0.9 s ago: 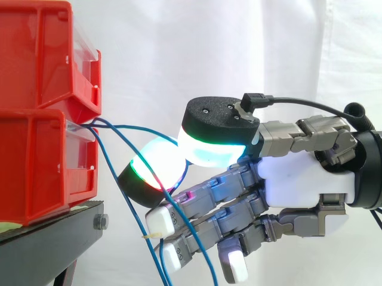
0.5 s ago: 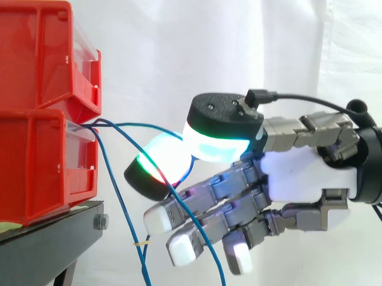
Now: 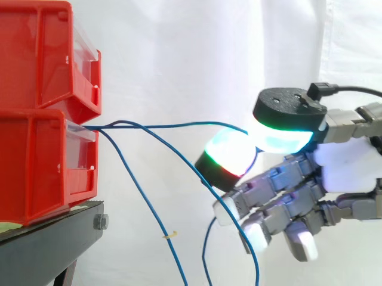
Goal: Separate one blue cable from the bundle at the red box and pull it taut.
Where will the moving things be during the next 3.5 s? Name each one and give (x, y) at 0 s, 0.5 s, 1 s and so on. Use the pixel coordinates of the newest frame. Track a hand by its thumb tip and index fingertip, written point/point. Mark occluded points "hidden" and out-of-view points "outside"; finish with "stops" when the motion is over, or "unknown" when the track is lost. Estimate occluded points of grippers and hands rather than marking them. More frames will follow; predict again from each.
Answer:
blue cable: (251, 149) (260, 150) (259, 142) (263, 146) (267, 149) (270, 153) stops
five-fingered robot hand: (254, 135)/(238, 145) (265, 139)/(248, 150) (263, 125)/(246, 136) (267, 131)/(249, 143) (271, 138)/(253, 150) (274, 144)/(255, 155) stops

